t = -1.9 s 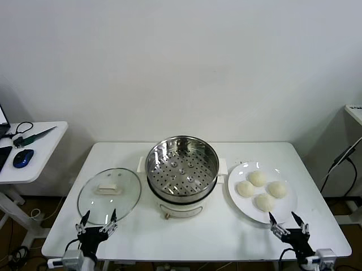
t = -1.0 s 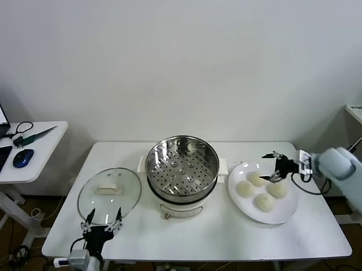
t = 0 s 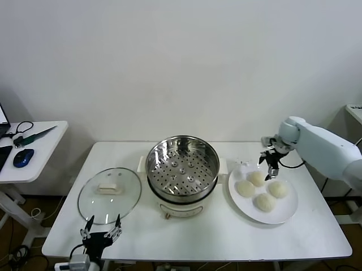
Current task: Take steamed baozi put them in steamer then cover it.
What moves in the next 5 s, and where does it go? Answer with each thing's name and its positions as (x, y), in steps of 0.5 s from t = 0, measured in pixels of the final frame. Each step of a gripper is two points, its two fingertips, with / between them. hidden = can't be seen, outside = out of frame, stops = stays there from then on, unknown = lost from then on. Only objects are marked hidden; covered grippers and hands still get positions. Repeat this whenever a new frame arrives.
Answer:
white baozi: (257, 178) (251, 164) (245, 150) (229, 146) (208, 151) (187, 155) (183, 156) stops
white baozi: (245, 189) (245, 189) (245, 189) (245, 189) (245, 189) (245, 189) (245, 189) (245, 189) (245, 186) (245, 180) (245, 175)
robot's right gripper: (258, 167)/(263, 184) (255, 171)/(259, 184) (244, 148)/(250, 160) (197, 133)/(210, 143) (184, 147)/(198, 151) (176, 155)/(191, 158) (187, 135)/(208, 144) (251, 156)/(263, 175) (251, 174)/(256, 194) (245, 180)/(248, 198) (243, 179)/(245, 192)

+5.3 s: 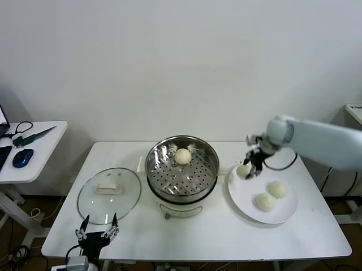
white baozi: (245, 171) (210, 167) (175, 164) (165, 167) stops
white baozi: (265, 202) (265, 202) (265, 202) (265, 202) (265, 202) (265, 202) (265, 202) (265, 200) (264, 196) (237, 162) (198, 167)
robot's right gripper: (242, 159)/(245, 172) (193, 135)/(196, 151) (169, 157)/(170, 172) (164, 161)/(164, 177) (182, 153)/(185, 173) (246, 159)/(252, 180) (262, 182)/(268, 202) (263, 193)/(268, 213) (261, 187)/(266, 203) (226, 141)/(238, 155) (184, 170)/(203, 176)

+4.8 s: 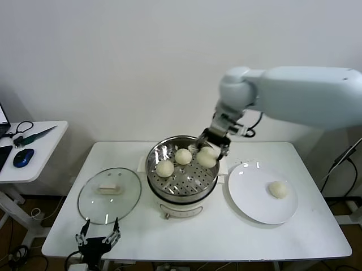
white baozi: (207, 158) (184, 180) (180, 185) stops
white baozi: (278, 189) (278, 189) (278, 189) (278, 189) (278, 189) (278, 189) (278, 189) (267, 166) (218, 148) (198, 161) (195, 169)
robot's left gripper: (89, 222)/(116, 220) (86, 223)/(113, 220) (86, 224)/(113, 221) (87, 222)/(114, 220) (87, 225)/(114, 223) (86, 229)/(113, 226) (86, 229)/(114, 226) (88, 227)/(115, 224) (90, 223)/(117, 221) stops
robot's right gripper: (196, 157)/(214, 166) (174, 181)/(193, 184) (169, 181)/(191, 185) (224, 144)/(242, 157) (271, 162)/(281, 181) (279, 179)/(285, 197) (275, 182)/(279, 199) (268, 164)/(272, 179) (213, 137)/(217, 154) (195, 157)/(199, 173) (194, 163)/(198, 180)

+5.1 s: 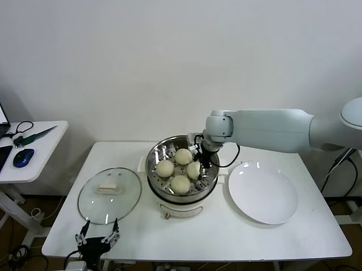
glass lid with white handle: (109, 195) (109, 195) (109, 195) (109, 195) (109, 195) (109, 195) (109, 195) (109, 195) (107, 194) (102, 181) (98, 154)
robot's left gripper: (89, 222)/(116, 220) (89, 220)/(116, 218) (88, 209)/(115, 209) (85, 196)/(112, 198) (75, 187)/(101, 192) (90, 186)/(101, 197) (98, 183)/(102, 194) (102, 177)/(105, 187) (103, 180)/(104, 183) (93, 171)/(94, 173) (83, 139)/(84, 141)
robot's right gripper: (194, 162)/(198, 181) (197, 138)/(198, 158) (225, 106)/(212, 122) (266, 121)/(247, 132) (288, 177)/(267, 182) (285, 199)/(262, 201) (285, 208)/(263, 209) (284, 211)/(261, 212) (283, 210)/(260, 210) stops

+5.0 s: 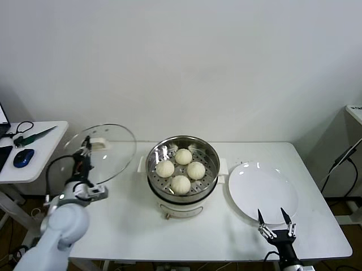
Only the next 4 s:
glass lid with white handle: (98, 154) (127, 158) (156, 162) (186, 165) stops
robot's left gripper: (83, 139)/(84, 141) (130, 138)/(130, 140) (170, 141)/(170, 142) (179, 148)/(179, 149) (177, 147)/(177, 149) (175, 149)/(175, 150) (175, 147)/(178, 157) (151, 154)/(168, 169) (106, 171)/(132, 176)
robot's right gripper: (282, 209)/(259, 210) (282, 206)/(259, 207) (288, 211)/(265, 210) (294, 211)/(271, 209) (297, 213)/(273, 211) (297, 213)/(273, 211) (297, 212)/(273, 209) (293, 207)/(269, 205) (287, 203)/(264, 202)

